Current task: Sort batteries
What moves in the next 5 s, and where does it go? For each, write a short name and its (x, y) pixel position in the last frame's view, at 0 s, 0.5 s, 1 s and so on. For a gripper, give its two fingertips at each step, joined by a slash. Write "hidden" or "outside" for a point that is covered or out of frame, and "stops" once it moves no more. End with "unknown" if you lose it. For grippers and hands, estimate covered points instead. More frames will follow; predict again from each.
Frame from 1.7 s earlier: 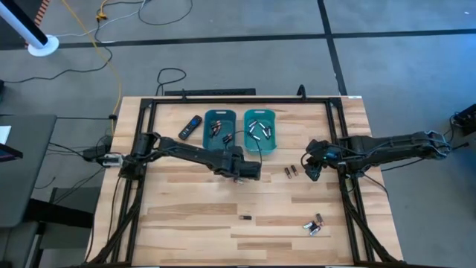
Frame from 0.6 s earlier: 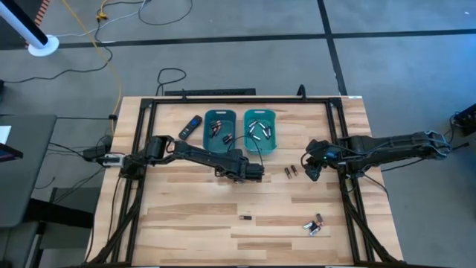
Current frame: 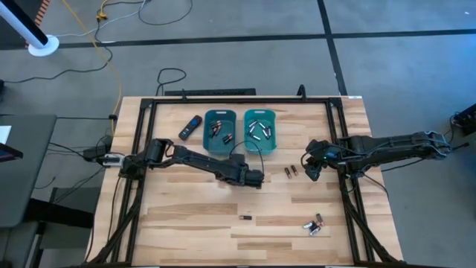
robot's left gripper: (239, 177)/(241, 177) (244, 171)/(246, 171) (260, 140)/(262, 141) (258, 133)/(260, 134) (258, 135)/(260, 137) (258, 134)/(261, 137) (252, 125)/(255, 129) (235, 152)/(239, 156) (242, 175)/(244, 180) stops

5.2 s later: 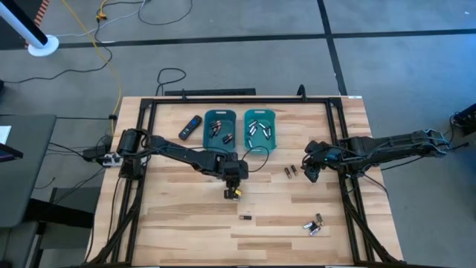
robot's left gripper: (241, 178)/(241, 181) (239, 178)/(239, 181) (236, 177)/(236, 181) (233, 177)/(233, 182) (240, 180)/(240, 182) (260, 161)/(260, 162) (258, 129)/(259, 131) (265, 133)/(266, 135) (261, 134)/(262, 135) (261, 132)/(263, 137) (262, 126)/(265, 131)
robot's right gripper: (301, 168)/(304, 163) (301, 168)/(304, 163) (301, 168)/(304, 162) (301, 168)/(304, 162) (301, 168)/(304, 162) (301, 167)/(304, 162) (298, 163)/(302, 158) (298, 158)/(303, 155) (298, 158)/(303, 154) (298, 158)/(303, 154) (302, 163)/(308, 159)

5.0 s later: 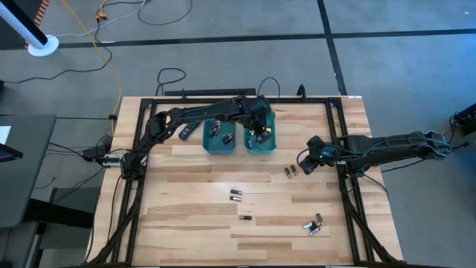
black and copper battery: (295, 170) (295, 170) (295, 170) (295, 170) hidden hidden hidden hidden hidden (225, 146) (225, 146)
robot's left gripper: (262, 126)/(265, 131) (257, 128)/(260, 133) (249, 170)/(253, 176) (231, 182)/(235, 187) (205, 177)/(209, 182) (193, 176)/(195, 180) (182, 172)/(183, 177) stops
robot's right gripper: (302, 163)/(308, 159) (301, 171)/(306, 167) (296, 173)/(301, 168) (292, 172)/(297, 167) (292, 171)/(297, 167) (294, 169)/(294, 168) (280, 149)/(280, 149) (233, 128)/(234, 128) (222, 132)/(222, 132) (226, 131)/(226, 131) (247, 133)/(247, 133)

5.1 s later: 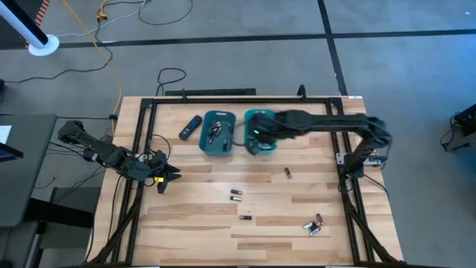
robot's left gripper: (181, 171)/(182, 176) (181, 171)/(182, 176) (181, 171)/(182, 176) (181, 171)/(182, 176) (182, 171)/(182, 176) (182, 169)/(183, 174) (181, 163)/(183, 168) stops
robot's right gripper: (256, 136)/(257, 136) (289, 168)/(290, 168) (288, 176)/(296, 173) (284, 175)/(292, 173) (283, 179)/(284, 179) (277, 158)/(278, 157) (234, 128)/(235, 127) (211, 131)/(211, 130) (217, 138)/(218, 137) (223, 136)/(223, 135) (224, 136)/(224, 136)

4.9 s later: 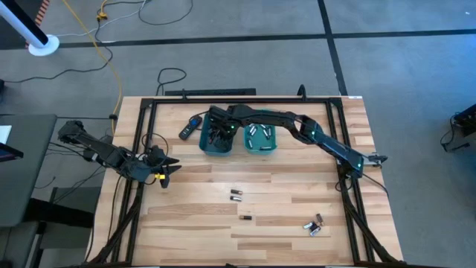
robot's left gripper: (180, 161)/(182, 166) (180, 161)/(182, 166) (180, 161)/(181, 166) (180, 161)/(181, 166) (181, 162)/(182, 168) (181, 163)/(183, 168) (188, 164)/(189, 169) (195, 178)/(196, 184) (196, 184)/(196, 190) stops
robot's right gripper: (224, 137)/(224, 136) (222, 137)/(223, 134) (221, 135)/(223, 131) (220, 124)/(223, 119) (230, 125)/(233, 120) (254, 145)/(257, 138) (270, 184)/(273, 178) (249, 197)/(251, 191) (238, 194)/(240, 187) (236, 195)/(237, 188) (241, 193)/(241, 192)

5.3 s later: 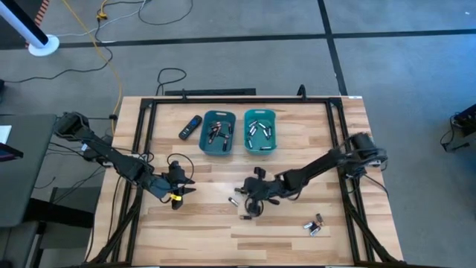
black and copper battery: (239, 190) hidden hidden hidden hidden hidden hidden hidden hidden (223, 141) (223, 141)
robot's left gripper: (196, 184)/(196, 190) (196, 180)/(198, 186) (196, 176)/(198, 182) (196, 176)/(197, 182) (195, 176)/(196, 182) (195, 176)/(196, 182) (195, 176)/(196, 182) (195, 176)/(196, 181) (198, 177)/(199, 183) (202, 179)/(202, 186) (223, 193)/(222, 199)
robot's right gripper: (241, 192)/(241, 190) (235, 149)/(235, 147) (223, 133)/(223, 131) (225, 141)/(225, 140) (224, 143)/(224, 142) (222, 145)/(225, 140) (223, 144)/(227, 136) (223, 135)/(226, 127) (235, 156)/(236, 150) (256, 186)/(258, 180) (274, 212)/(276, 207)

